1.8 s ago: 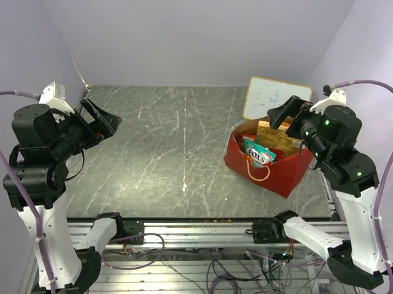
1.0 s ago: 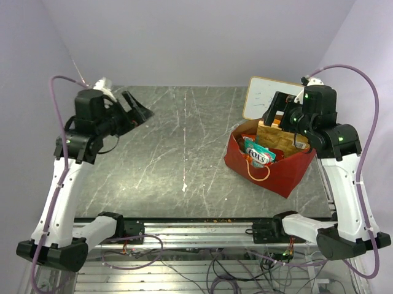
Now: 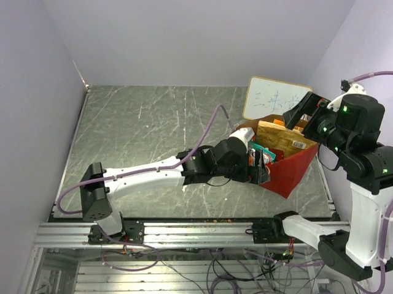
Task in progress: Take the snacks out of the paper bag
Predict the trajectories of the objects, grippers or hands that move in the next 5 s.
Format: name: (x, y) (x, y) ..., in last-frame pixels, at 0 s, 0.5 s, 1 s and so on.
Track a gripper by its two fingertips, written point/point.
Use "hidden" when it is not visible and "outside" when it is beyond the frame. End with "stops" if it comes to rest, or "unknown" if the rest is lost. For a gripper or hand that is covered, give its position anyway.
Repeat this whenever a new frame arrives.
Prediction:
red paper bag: (272, 156) (272, 156) (266, 155) (242, 155) (234, 148) (232, 145) (235, 154) (239, 158) stops
brown and teal chip bag: (280, 144) (280, 144) (276, 143) (252, 144) (243, 140) (239, 137) (234, 149) (235, 157) (232, 153) (229, 151) (229, 151)
orange Kettle chip bag: (284, 136) (284, 136) (284, 138) (263, 140) (252, 134) (249, 132) (245, 148) (245, 158) (241, 153) stops
red Doritos bag: (274, 156) (274, 156) (262, 148) (236, 146) (225, 140) hidden (227, 168) (230, 166) hidden hidden hidden
orange and pink Fox's candy packet: hidden hidden hidden hidden hidden hidden (239, 149) (239, 145) (247, 144) (251, 145) (251, 145)
teal Fox's candy packet: (259, 155) (259, 155) (252, 148) (227, 145) (218, 139) (216, 134) (219, 146) (224, 152) hidden hidden hidden
robot's left gripper: (249, 175)/(269, 178) (251, 164)/(263, 163) (238, 149)/(238, 149) (201, 135)/(201, 135) (197, 136)/(197, 136) (202, 136)/(202, 136) (208, 125)/(208, 125) (207, 136)/(207, 136) (186, 128)/(199, 126) (223, 150)/(238, 152) (225, 152)/(234, 153)
robot's right gripper: (285, 114)/(310, 124) (286, 121)/(311, 132) (280, 119)/(307, 126) (276, 121)/(303, 126) (263, 116)/(264, 116) (260, 122)/(260, 122) (272, 116)/(273, 116) (278, 125)/(278, 125) stops

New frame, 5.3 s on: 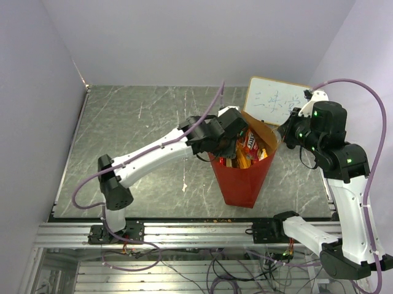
brown and teal chip bag: (229, 151) (234, 140) (215, 104) (163, 99) (131, 90) (136, 100) (141, 106) (141, 131) stops
robot's left gripper: (228, 155)/(234, 155) (246, 140)/(246, 140) (221, 83)/(221, 83) (168, 65)/(168, 65) (136, 72)/(136, 72) (139, 75)/(139, 75) (138, 106)/(141, 104) (126, 166)/(139, 153) (163, 129)/(177, 117) (237, 132)/(254, 126) (234, 149)/(250, 146)

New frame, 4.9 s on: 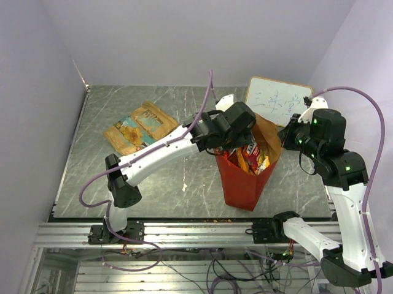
orange Kettle chip bag: (241, 155) (242, 156) (241, 151) (218, 113) (171, 90) (162, 131) (142, 142) (137, 129) (128, 128) (126, 128) (136, 126)
robot's left gripper: (235, 145)/(252, 141) (241, 154)/(250, 153) (246, 150)/(246, 150) (243, 114)/(243, 114) (164, 65)/(164, 65) (157, 117)/(157, 117) (143, 121)/(143, 121) (126, 112)/(126, 112) (114, 108)/(114, 108) (118, 109)/(118, 109) (143, 101)/(143, 101)

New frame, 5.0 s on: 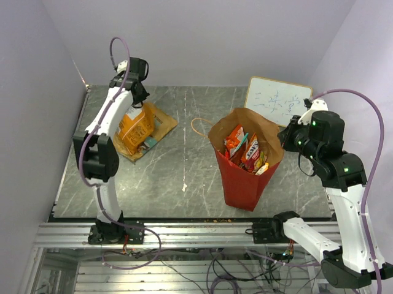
red paper bag: (244, 156) (244, 156) (246, 156) (249, 155) (261, 154) (263, 159) (263, 161) (262, 162) (261, 161) (260, 161) (261, 165)
orange Kettle chip bag: (134, 126) (148, 122) stops
red Doritos bag: (238, 156) (236, 156) (238, 156) (243, 157) (261, 162) (266, 166) stops
orange and pink Fox's candy packet: (251, 151) (251, 151) (252, 149) (252, 147) (257, 145) (256, 146) (255, 148) (255, 149) (255, 148) (255, 148) hidden
teal Fox's candy packet: (239, 144) (238, 144) (237, 145) (239, 146) (247, 152) (247, 156) (245, 158) hidden hidden hidden hidden
robot's left gripper: (140, 101)/(140, 101) (148, 103)/(162, 93) (179, 109)/(194, 101) (192, 134)/(206, 131) (213, 145)/(213, 145) (212, 160)/(220, 160) (226, 168)/(243, 174) (251, 174)/(266, 182) (256, 183)/(268, 183) (262, 190)/(269, 189) (261, 179)/(261, 179)
robot's right gripper: (279, 134)/(279, 134) (283, 127)/(284, 127) (286, 120)/(287, 120) (286, 117)/(286, 117) (292, 103)/(293, 103) (273, 118)/(273, 118) (264, 119)/(264, 119) (270, 117)/(270, 118) (270, 119)/(270, 119) (269, 130)/(270, 130) (271, 130)/(271, 130)

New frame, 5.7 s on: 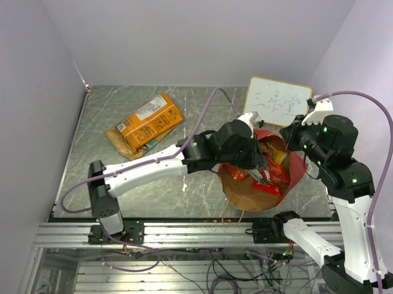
red Doritos bag: (268, 168) (212, 147) (155, 128) (140, 122) (151, 95) (156, 103) (149, 114) (146, 121) stops
robot's left gripper: (266, 165)/(266, 165) (232, 138)/(232, 138) (160, 115)/(160, 115) (145, 102)/(145, 102) (165, 85)/(165, 85) (160, 103)/(160, 103) (131, 125)/(131, 125) (132, 140)/(132, 140) (125, 149)/(137, 140) (196, 164)/(212, 162) (250, 178)/(269, 187)
robot's right gripper: (281, 129)/(282, 129) (280, 127)/(280, 127) (278, 126)/(278, 126) (277, 127)/(278, 127) (281, 129)/(281, 129) (281, 126)/(281, 126) (275, 121)/(276, 121) (276, 124)/(276, 124) stops

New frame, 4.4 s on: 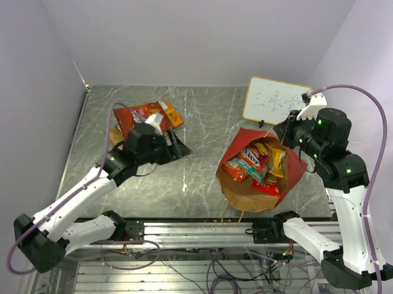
orange and pink Fox's candy packet: (254, 157) (254, 157) (255, 156) (257, 154) (257, 153) (260, 153) (263, 153) (263, 155) (249, 159) (215, 151) (172, 136)
teal Fox's candy packet: (251, 170) (251, 170) (251, 170) (251, 171) (253, 170) (254, 169) (256, 169) (258, 170) (259, 173) (257, 170) (257, 170)
robot's left gripper: (178, 155)/(190, 151) (248, 178)/(267, 187) (254, 172)/(264, 172) (249, 172)/(258, 169) (250, 166)/(257, 163) (252, 164)/(258, 161) (253, 163)/(257, 161) (258, 155)/(258, 155) (245, 157)/(245, 157) (219, 146)/(219, 146) (170, 121)/(170, 121)
robot's right gripper: (275, 126)/(275, 126) (275, 126)/(276, 126) (276, 127)/(276, 127) (276, 129)/(277, 129) (277, 129)/(277, 129) (277, 129)/(278, 129) (278, 130)/(278, 130) (279, 130)/(279, 130) stops

